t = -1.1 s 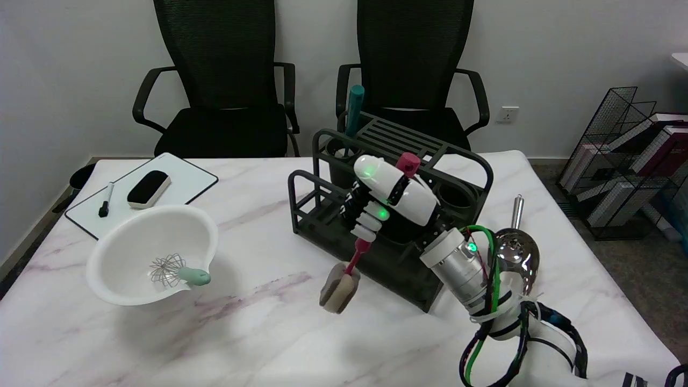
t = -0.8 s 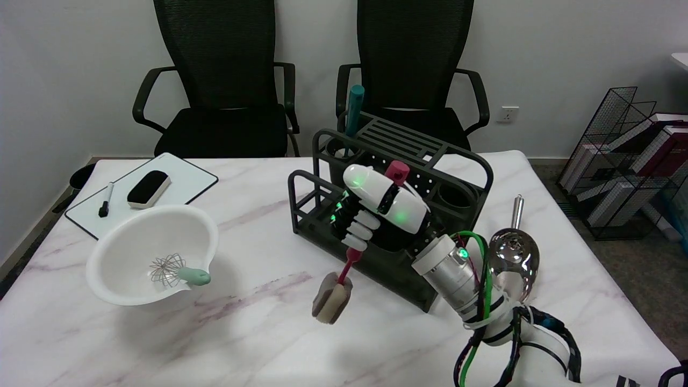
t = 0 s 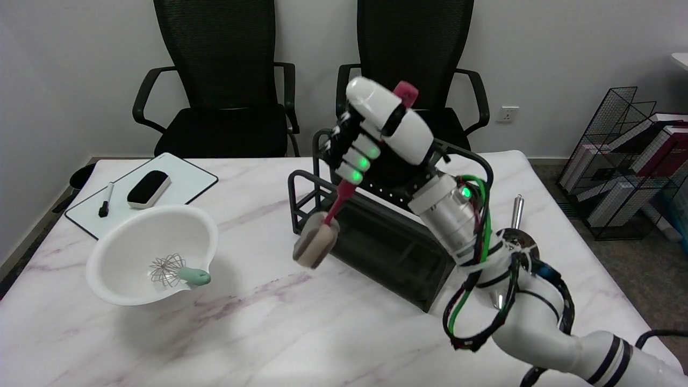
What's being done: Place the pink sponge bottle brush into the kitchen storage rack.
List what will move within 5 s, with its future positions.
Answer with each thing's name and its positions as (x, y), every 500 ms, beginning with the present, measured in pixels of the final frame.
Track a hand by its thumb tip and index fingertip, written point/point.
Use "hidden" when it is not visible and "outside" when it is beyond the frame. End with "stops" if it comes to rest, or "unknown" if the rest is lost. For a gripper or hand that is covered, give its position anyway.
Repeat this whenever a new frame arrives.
pink sponge bottle brush: (356, 175) (392, 106) (469, 68) (496, 70) (523, 72) (505, 83) (494, 96) (487, 113) (486, 123) (484, 134) (481, 143)
five-fingered robot hand: (354, 88)/(375, 153) (394, 16)/(411, 83) (485, 0)/(495, 42) (510, 0)/(519, 44) (534, 0)/(543, 46) (498, 5)/(516, 59) (480, 20)/(502, 75) (471, 42)/(493, 91) (472, 52)/(493, 100) (470, 66)/(491, 111) (467, 76)/(487, 119)

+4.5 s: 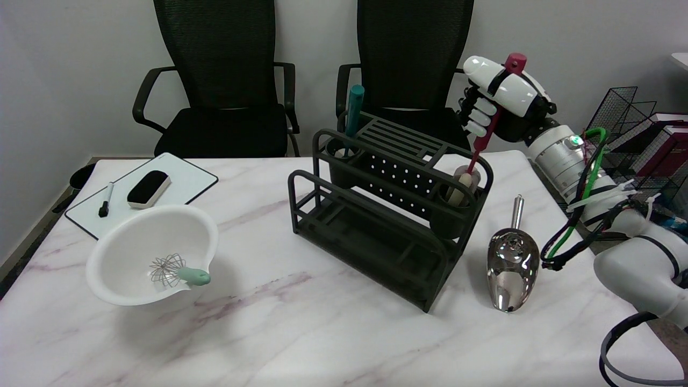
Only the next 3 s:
pink sponge bottle brush: (484, 134) (481, 143) (478, 151) (474, 163) stops
five-fingered robot hand: (470, 66)/(491, 111) (467, 76)/(487, 119) (465, 86)/(483, 128) (466, 96)/(465, 111) (480, 103)/(459, 66) (516, 84)/(500, 46) (554, 68)/(546, 41)

